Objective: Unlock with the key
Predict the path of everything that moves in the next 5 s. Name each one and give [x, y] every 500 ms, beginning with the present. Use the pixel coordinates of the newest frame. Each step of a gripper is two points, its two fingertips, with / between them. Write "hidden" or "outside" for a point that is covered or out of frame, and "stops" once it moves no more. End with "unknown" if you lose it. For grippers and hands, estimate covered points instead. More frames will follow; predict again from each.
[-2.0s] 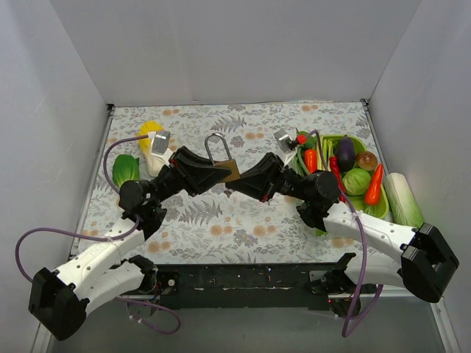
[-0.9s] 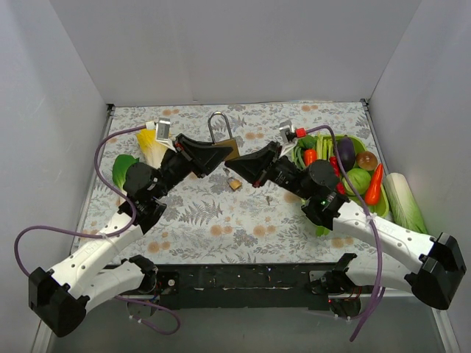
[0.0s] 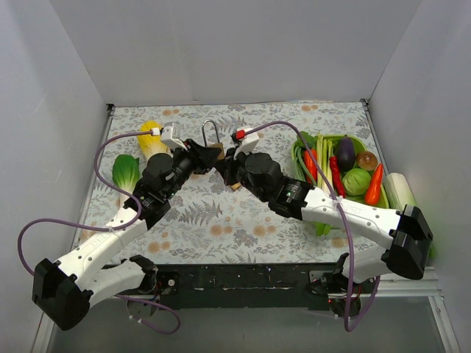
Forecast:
large brass padlock with long shackle: [213, 142] [219, 152] [223, 159] [224, 159] [225, 160] [225, 160] [227, 159] [222, 154] [220, 154] [218, 161] [216, 165]
robot's left gripper: [217, 149]/[221, 149] [221, 157]/[225, 156] [229, 163]/[232, 164] [231, 165]/[233, 165] [232, 165]/[234, 166] [232, 165]/[234, 166] [232, 165]/[234, 165] [226, 159]/[229, 159] [225, 161]/[228, 160] [224, 162]/[227, 161] [219, 171]/[223, 168]
robot's right gripper: [218, 161]/[218, 161] [221, 170]/[223, 169] [234, 183]/[239, 175] [236, 190]/[236, 180] [232, 186]/[232, 181] [232, 182]/[232, 182] [230, 180]/[230, 180] [225, 173]/[225, 173] [228, 172]/[228, 172] [228, 174]/[237, 169] [221, 193]/[232, 183]

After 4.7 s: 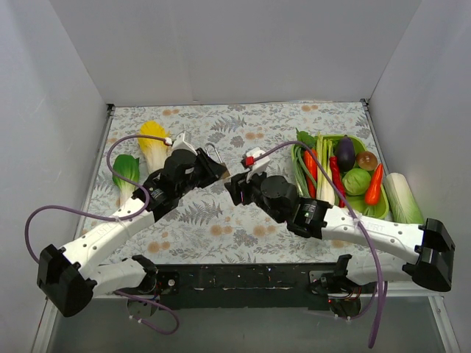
large brass padlock with long shackle: [218, 163] [214, 165] [213, 166] [214, 165] [215, 167] [215, 169] [214, 171] [213, 173] [210, 174] [208, 174] [208, 179]
robot's left gripper: [221, 169]/[225, 167] [218, 172]/[222, 170] [218, 173]/[222, 171] [218, 170]/[222, 167] [221, 171]/[225, 168] [221, 170]/[226, 168] [220, 176]/[224, 173] [216, 178]/[219, 175] [214, 177]/[217, 174] [212, 176]/[214, 173] [214, 183]/[217, 180]
robot's right gripper: [225, 184]/[238, 175] [220, 193]/[231, 183] [221, 181]/[224, 179] [224, 179]/[224, 179] [225, 181]/[225, 181] [225, 181]/[225, 181] [226, 188]/[227, 186] [222, 192]/[231, 183] [214, 193]/[223, 183] [215, 183]/[223, 174] [216, 185]/[217, 183]

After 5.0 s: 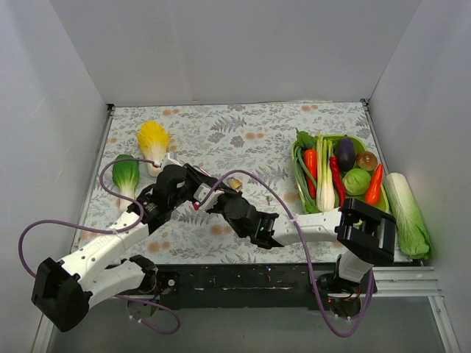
large brass padlock with long shackle: [208, 179] [221, 178] [226, 181] [225, 186] [224, 188] [224, 188] [220, 186] [215, 183] stops
keys on a ring: hidden hidden hidden hidden hidden [240, 211] [236, 205] [232, 199] stops
robot's left gripper: [214, 183]/[217, 180] [205, 176]/[219, 163] [210, 181]/[221, 185] [222, 182]/[229, 190] [226, 186]/[230, 191] [230, 191]/[230, 192] [217, 183]/[218, 183] stops
robot's right gripper: [216, 185]/[217, 183] [225, 187]/[227, 184] [228, 191]/[230, 189] [228, 196]/[228, 194] [227, 198]/[227, 196] [227, 198]/[227, 196] [234, 196]/[235, 188] [232, 200]/[233, 191] [231, 199]/[232, 192] [232, 197]/[235, 190] [230, 201]/[230, 197]

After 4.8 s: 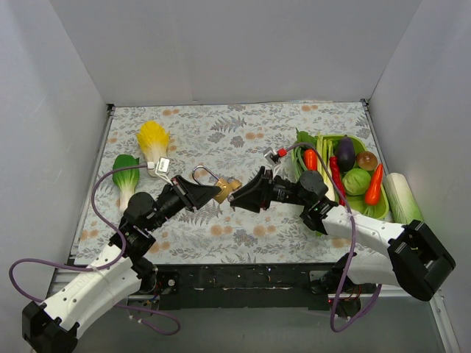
large brass padlock with long shackle: [216, 185] [215, 186] [213, 186] [199, 191] [198, 200] [202, 207] stops
keys on a ring: [233, 201] [233, 203] [234, 204] [244, 211] [247, 212] [246, 208] [246, 196] [245, 195] [245, 194] [246, 196] [246, 198]
robot's left gripper: [218, 186]/[219, 186] [219, 186]/[220, 186] [217, 186]/[218, 186] [195, 184]/[196, 183] [202, 207]/[204, 205] [199, 211]/[213, 199] [185, 194]/[201, 185] [232, 193]/[242, 201] [244, 198]/[249, 205] [248, 199]/[249, 201] [248, 200]/[248, 200]
robot's right gripper: [230, 201]/[231, 195] [228, 198]/[228, 198] [231, 201]/[231, 201] [244, 212]/[244, 212] [249, 212]/[249, 212] [248, 207]/[248, 207] [247, 193]/[247, 193] [244, 190]/[244, 190] stops

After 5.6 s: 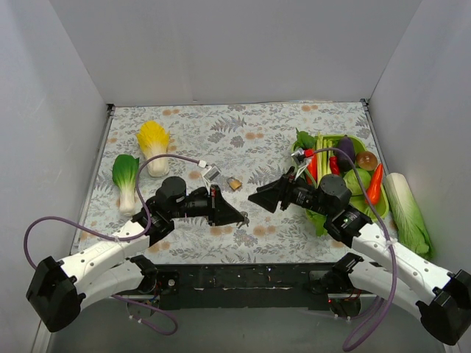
keys on a ring: [244, 219] [240, 235] [239, 236] [238, 236] [238, 235] [237, 233] [237, 232] [238, 232] [238, 237] stops
robot's left gripper: [244, 217]/[244, 218] [239, 235]/[239, 236] [238, 236]/[238, 237] [237, 237]/[237, 238] [235, 227]/[238, 234] [233, 231]/[234, 233] [233, 229]/[234, 230] [234, 231]/[234, 232] [232, 238]/[233, 238] stops
robot's right gripper: [249, 196]/[257, 190] [247, 225]/[246, 214] [239, 235]/[237, 227] [236, 232]/[236, 232] [235, 228]/[235, 228] [237, 224]/[237, 224] [237, 224]/[237, 224] [237, 223]/[237, 223] [239, 229]/[240, 217] [235, 235]/[235, 228] [232, 236]/[232, 233]

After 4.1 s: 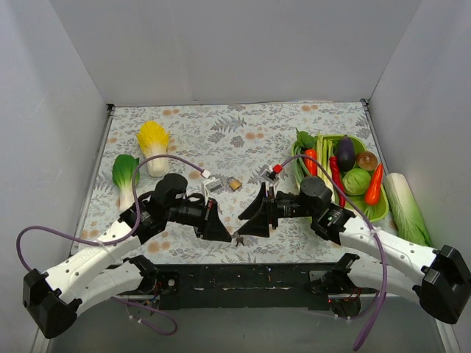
large brass padlock with long shackle: hidden hidden hidden [202, 205] hidden [202, 205] [202, 205] [202, 205] [207, 202] [208, 196] [208, 193]
keys on a ring: [238, 238] [237, 238] [236, 237] [234, 236] [248, 218] [261, 211] [270, 212] [276, 213] [264, 216] [238, 217] [228, 208]
robot's left gripper: [232, 238]/[232, 239] [230, 240]/[230, 241] [230, 240]/[230, 240] [219, 216]/[235, 225] [197, 226]/[219, 211] [198, 220]/[217, 206] [196, 216]/[212, 205] [201, 210]/[210, 203] [206, 210]/[217, 200] [210, 203]/[219, 192] [209, 200]/[217, 189]
robot's right gripper: [238, 231]/[239, 218] [234, 235]/[234, 229] [232, 236]/[232, 234] [235, 231]/[235, 231] [250, 211]/[250, 211] [264, 207]/[264, 207] [276, 208]/[276, 208] [278, 209]/[278, 209] [266, 214]/[266, 214] [239, 214]/[239, 214] [228, 203]/[228, 203]

